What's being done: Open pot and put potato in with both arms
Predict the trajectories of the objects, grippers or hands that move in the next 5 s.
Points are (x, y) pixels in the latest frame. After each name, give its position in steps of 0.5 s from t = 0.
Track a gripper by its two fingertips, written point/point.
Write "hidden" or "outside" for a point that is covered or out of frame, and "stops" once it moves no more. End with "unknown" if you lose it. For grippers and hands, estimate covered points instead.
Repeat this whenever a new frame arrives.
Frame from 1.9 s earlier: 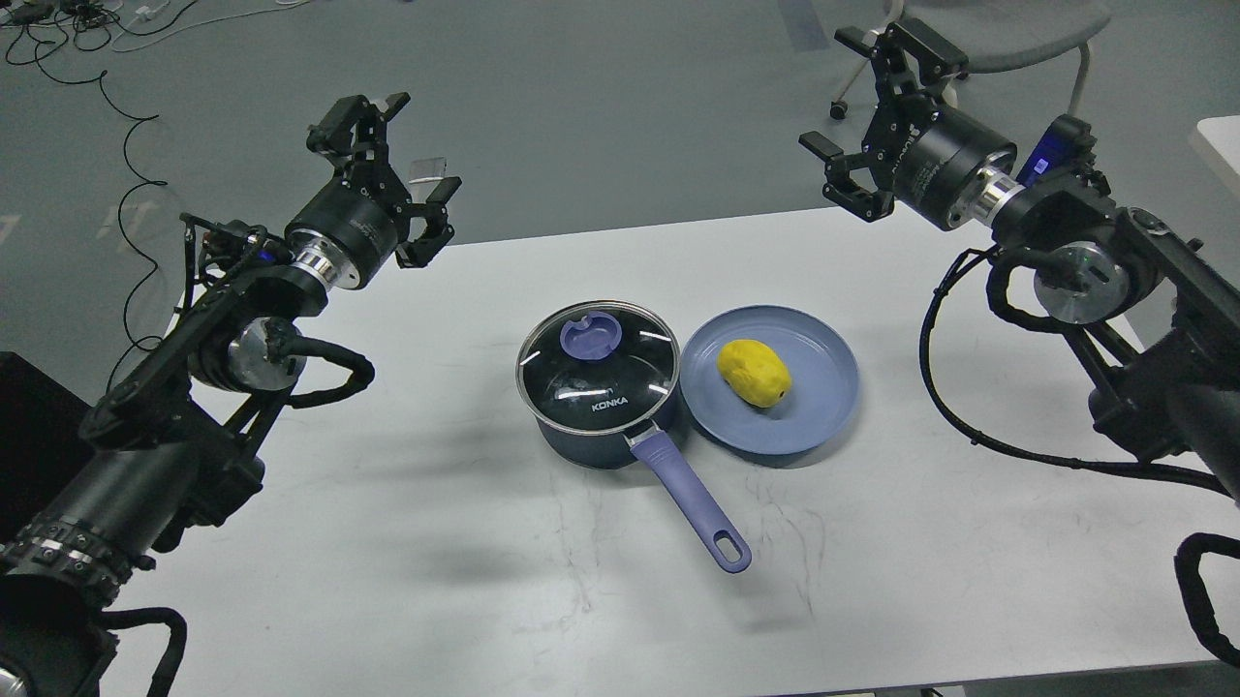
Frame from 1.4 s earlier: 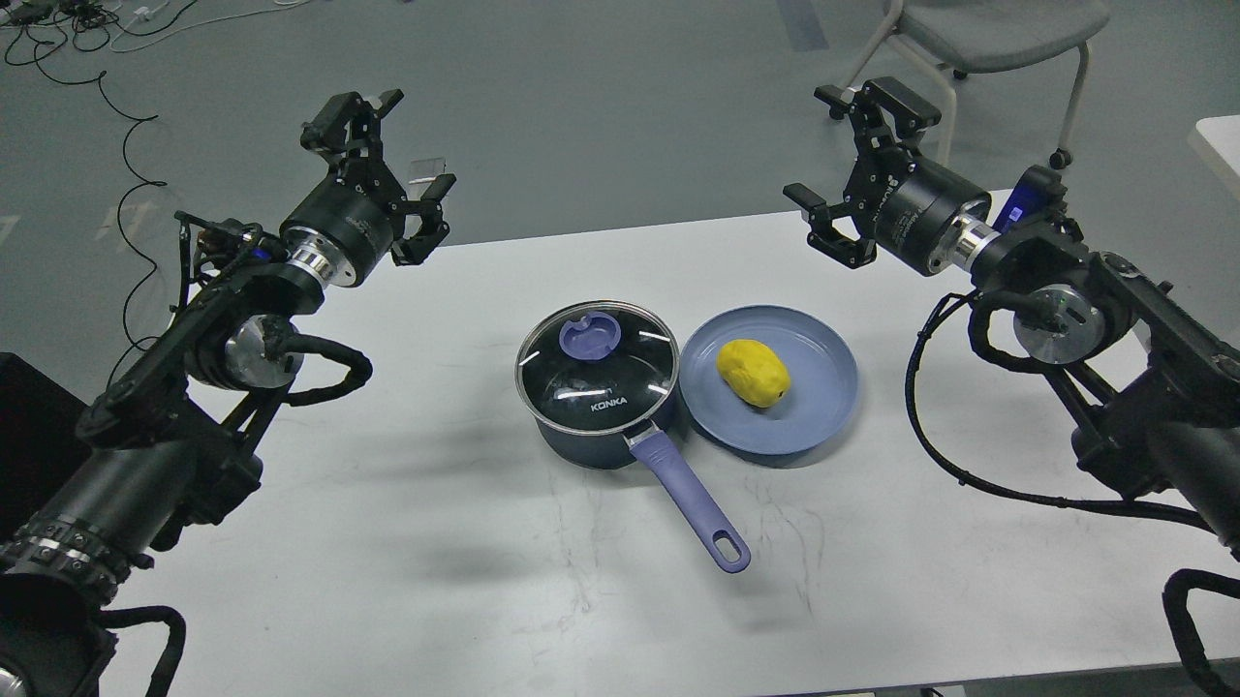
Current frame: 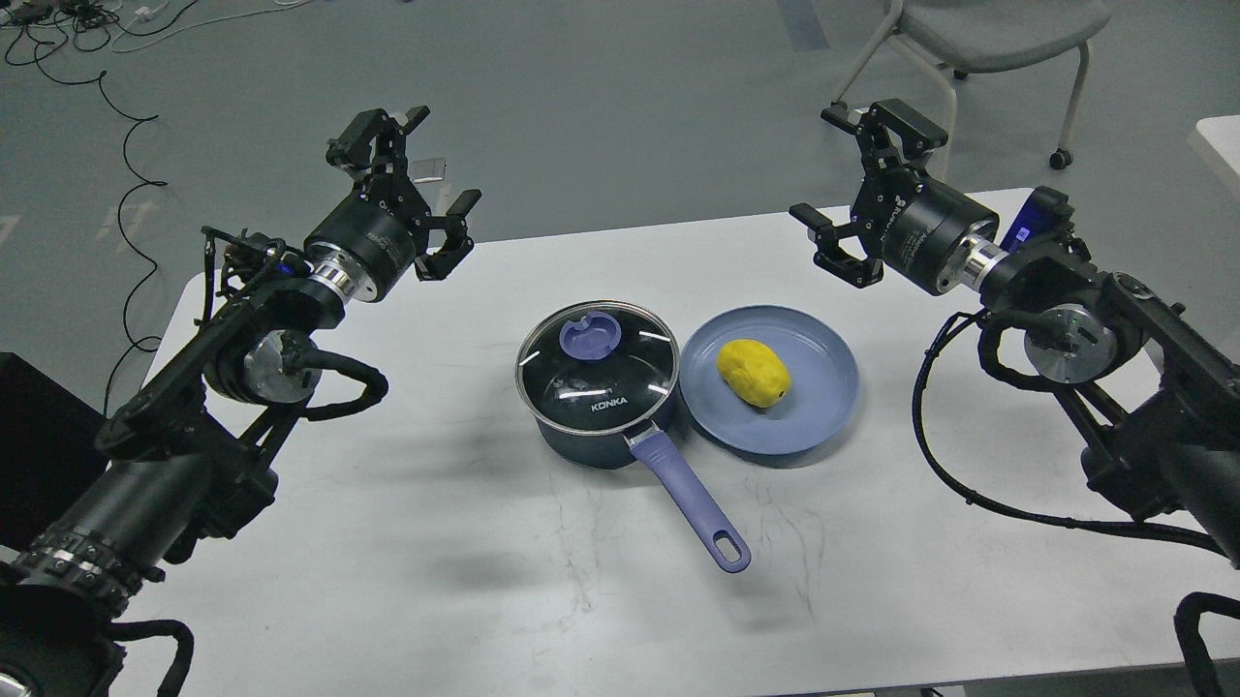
glass pot lid with purple knob: (599, 366) (599, 366) (599, 366) (599, 366) (599, 366) (599, 366) (599, 366) (599, 364) (599, 366) (539, 322) (441, 346)
robot's left gripper: (421, 105)/(473, 181) (460, 74)/(488, 145) (635, 254)/(581, 220) (653, 335)/(604, 272) (628, 366)/(583, 306) (618, 372)/(574, 315) (612, 363)/(579, 323) (613, 365)/(585, 329) (610, 362)/(593, 339) (558, 298)/(541, 276) (411, 309)/(392, 295)
robot's right gripper: (822, 110)/(790, 200) (829, 89)/(795, 182) (894, 67)/(848, 160) (921, 69)/(871, 161) (924, 80)/(874, 169) (927, 85)/(877, 174) (932, 95)/(883, 183) (934, 99)/(885, 186) (938, 100)/(890, 187) (940, 100)/(891, 186) (955, 90)/(905, 178)

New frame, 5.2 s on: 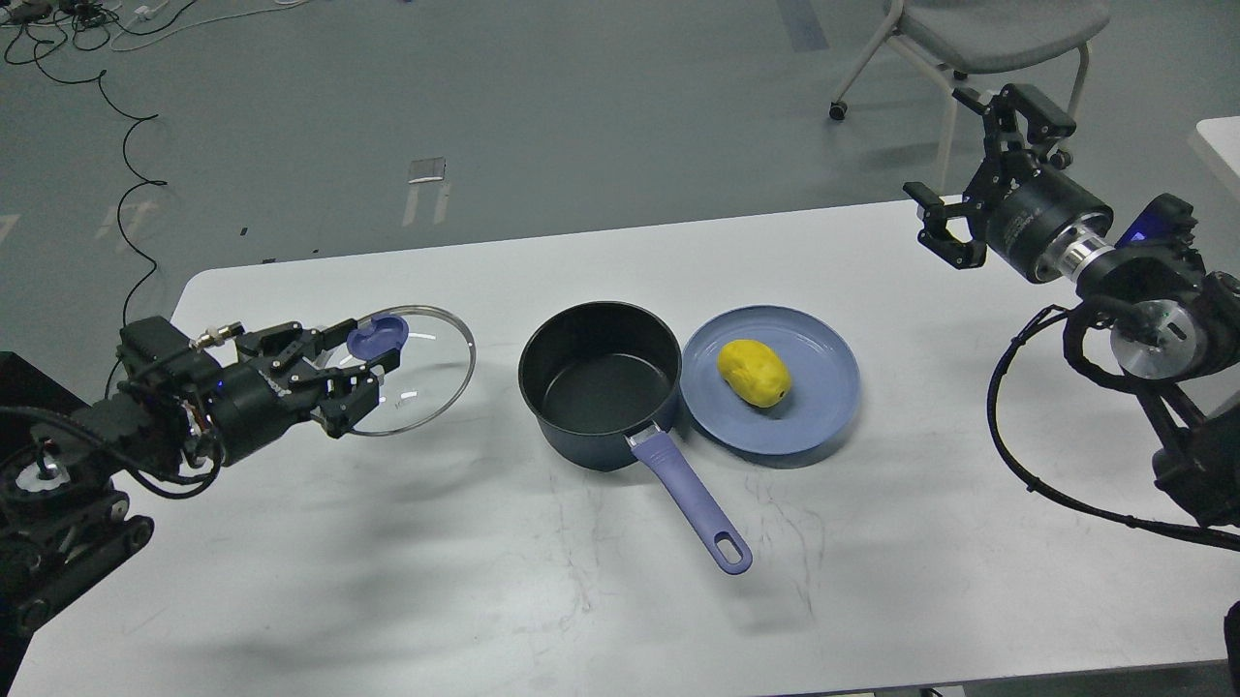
glass pot lid with purple knob: (401, 370) (426, 414) (426, 420) (418, 429) stops
yellow potato: (754, 372) (754, 372) (754, 372) (754, 372) (754, 372) (754, 372) (754, 372) (753, 371) (750, 367) (741, 344) (712, 263)
robot's left gripper: (399, 360)/(380, 346) (432, 400)/(411, 386) (429, 411)/(402, 396) (425, 429)/(369, 399) (391, 312)/(332, 306) (229, 23)/(245, 98) (224, 47)/(241, 120) (228, 69)/(242, 140) (217, 85)/(230, 154) (215, 92)/(226, 162) (225, 94)/(236, 162)
robot's right gripper: (957, 87)/(907, 176) (967, 85)/(917, 174) (974, 82)/(923, 171) (975, 83)/(923, 172) (912, 80)/(891, 170) (792, 300)/(857, 289) (739, 363)/(800, 333) (728, 382)/(786, 354) (738, 384)/(771, 369) (734, 375)/(748, 368) (707, 257)/(722, 249)

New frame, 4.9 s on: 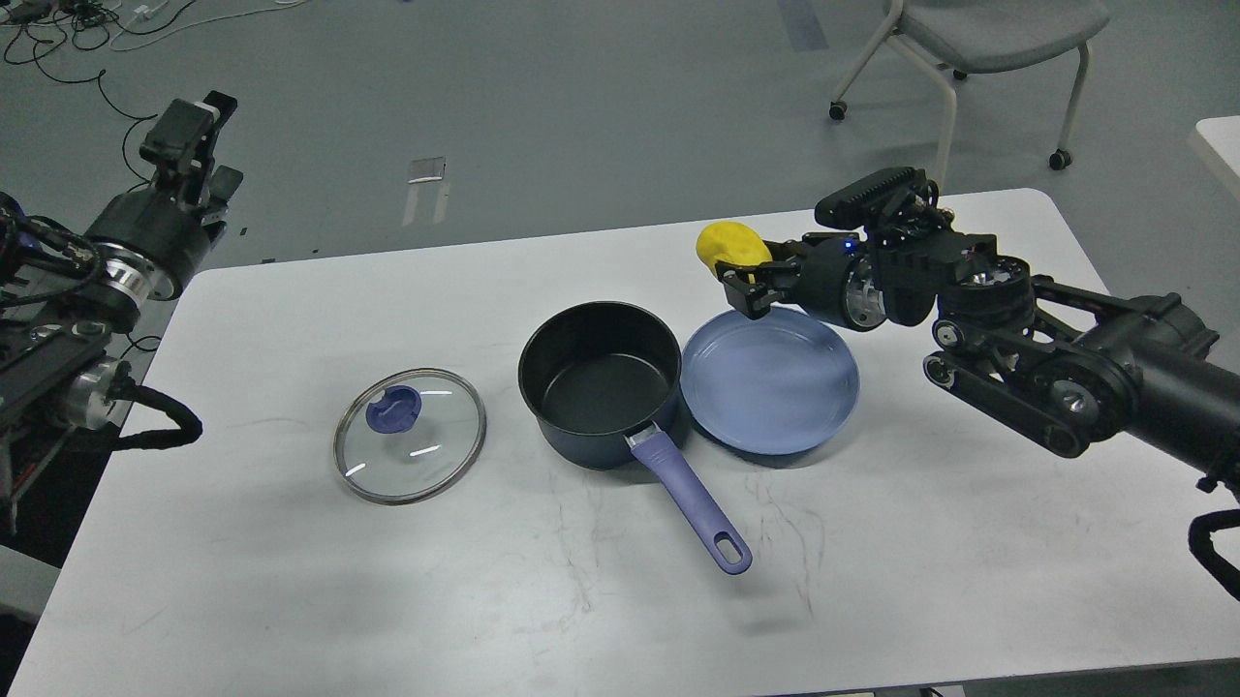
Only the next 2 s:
yellow potato: (734, 252) (607, 313) (601, 338) (593, 363) (587, 387)
robot's left gripper: (225, 94)/(235, 162) (215, 93)/(226, 162) (217, 98)/(227, 167) (228, 88)/(241, 157) (385, 47)/(412, 122)
robot's right gripper: (726, 270)/(740, 262) (602, 331)/(615, 320) (562, 390)/(622, 353) (575, 301)/(641, 280) (725, 81)/(747, 151)

